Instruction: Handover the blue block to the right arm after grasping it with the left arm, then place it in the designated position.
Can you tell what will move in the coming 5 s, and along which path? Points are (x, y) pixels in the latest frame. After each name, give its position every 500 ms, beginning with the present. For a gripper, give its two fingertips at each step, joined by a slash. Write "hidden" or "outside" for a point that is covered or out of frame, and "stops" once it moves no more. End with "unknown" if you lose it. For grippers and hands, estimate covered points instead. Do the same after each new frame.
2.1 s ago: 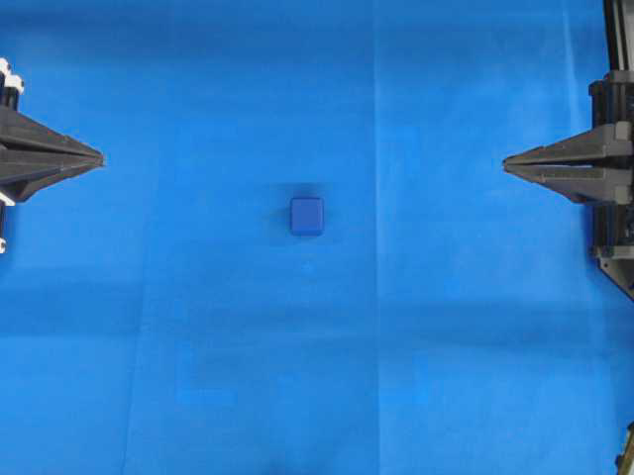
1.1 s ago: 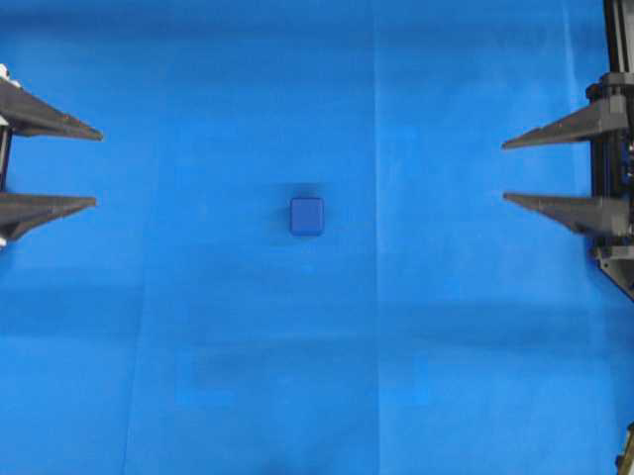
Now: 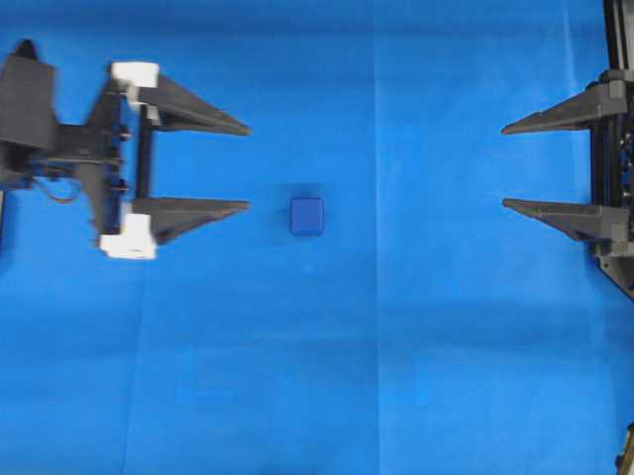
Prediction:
robot's left gripper: (246, 120)/(242, 213) (341, 126)/(341, 218) (346, 139)/(345, 226) (332, 153)/(332, 232) (327, 154)/(328, 233) (329, 154)/(329, 233) (330, 154)/(330, 233) (328, 158)/(329, 236) (328, 179)/(329, 249) (320, 195)/(321, 259) (314, 194)/(316, 256)
robot's right gripper: (515, 214)/(507, 120) (515, 213)/(508, 120) (515, 213)/(508, 120) (516, 213)/(508, 119) (514, 213)/(506, 120) (513, 213)/(506, 120) (513, 213)/(506, 120) (514, 213)/(506, 120) (509, 215)/(501, 122) (504, 216)/(497, 124) (500, 218)/(493, 126)

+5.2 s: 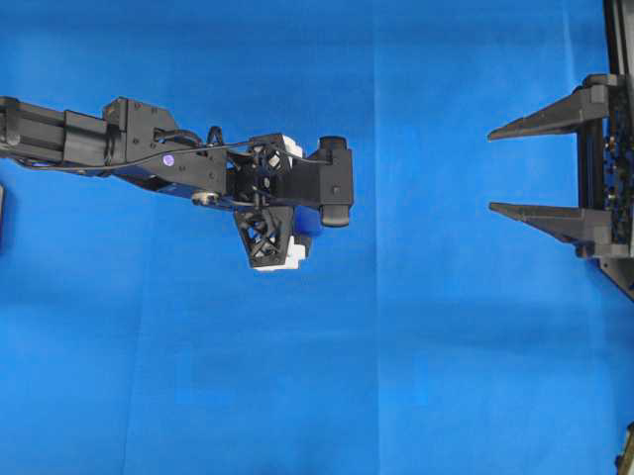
blue block: (307, 217) (306, 218) (304, 219) (302, 209) (302, 197) (302, 191) (302, 191) (303, 188) (305, 175) (301, 171) (297, 167)
robot's left gripper: (313, 195)/(316, 256) (314, 211)/(315, 245) (310, 212)/(311, 247) (312, 203)/(312, 242) (317, 182)/(316, 226) (315, 180)/(314, 225) (315, 180)/(314, 225) (317, 178)/(316, 223) (320, 162)/(319, 210) (311, 147)/(310, 198) (310, 148)/(309, 199)

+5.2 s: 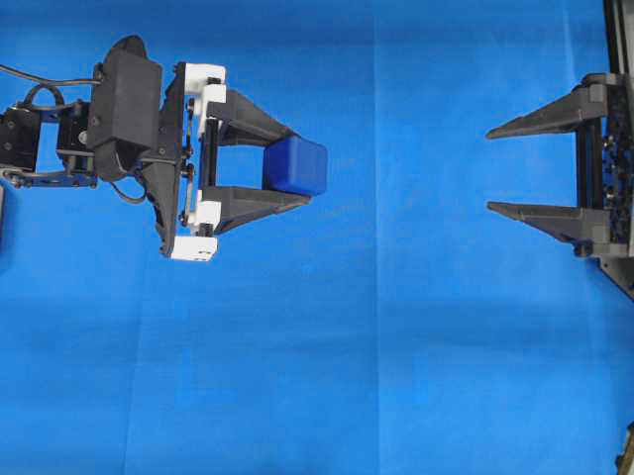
robot's right gripper: (498, 217)/(491, 126) (480, 226)/(476, 129) (481, 227)/(487, 149) (478, 221)/(489, 170) (477, 221)/(488, 171) (477, 221)/(488, 171) (477, 221)/(488, 171) (438, 221)/(439, 170) (349, 209)/(334, 156) (295, 212)/(271, 159) (288, 200)/(275, 170)

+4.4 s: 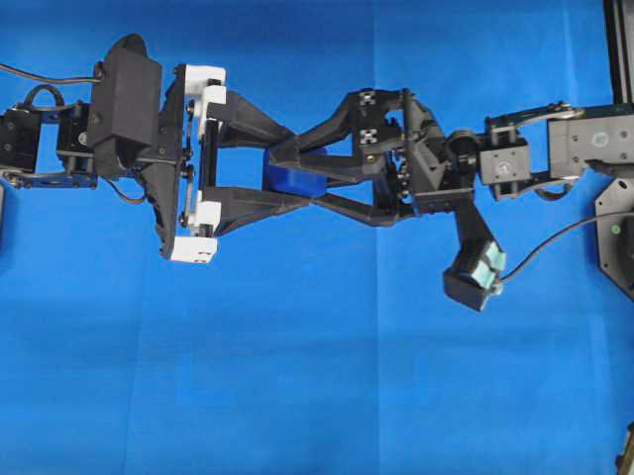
blue block: (295, 168) (295, 169) (295, 169) (295, 170) (332, 168) (392, 164) (428, 164) (427, 169) stops
robot's left gripper: (310, 150)/(309, 200) (310, 150)/(309, 200) (311, 149)/(309, 200) (312, 133)/(311, 212) (309, 124)/(307, 216) (300, 124)/(297, 216) stops
robot's right gripper: (299, 212)/(276, 160) (291, 206)/(271, 164) (287, 199)/(275, 172) (287, 197)/(275, 170) (320, 196)/(309, 168) (420, 179)/(417, 150) (414, 191)/(409, 155) (414, 201)/(410, 150) stops

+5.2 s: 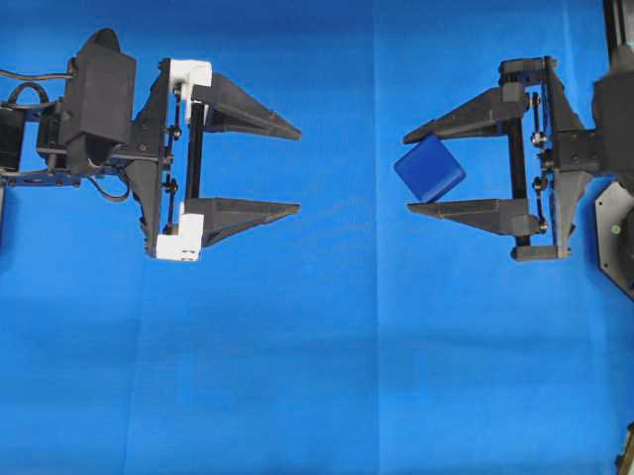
blue block: (430, 169) (434, 170) (438, 171) (427, 177) (375, 202) (327, 220) (310, 225) (303, 224) (307, 223) (321, 220) (324, 220)
robot's right gripper: (416, 199)/(412, 151) (421, 199)/(421, 155) (421, 199)/(421, 155) (418, 201)/(417, 157) (359, 229)/(360, 190) (314, 246)/(315, 212) (295, 249)/(297, 218) (290, 249)/(292, 218) (290, 249)/(292, 217) (293, 252)/(297, 207) (308, 230)/(313, 179)

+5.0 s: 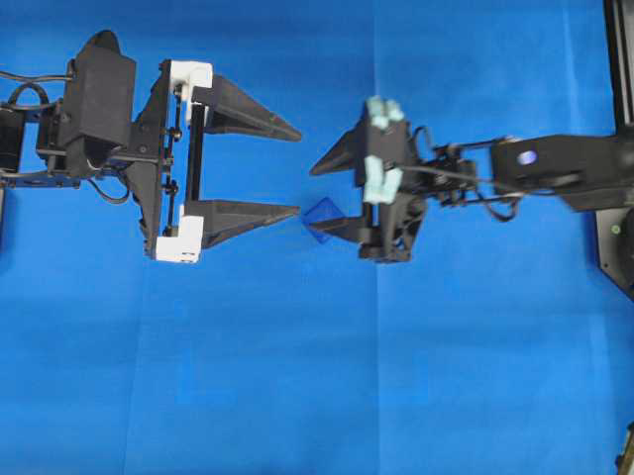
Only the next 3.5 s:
robot's right gripper: (308, 230)/(312, 180) (366, 202)/(371, 143) (411, 186)/(414, 124) (412, 186)/(413, 121) (418, 196)/(414, 130) stops

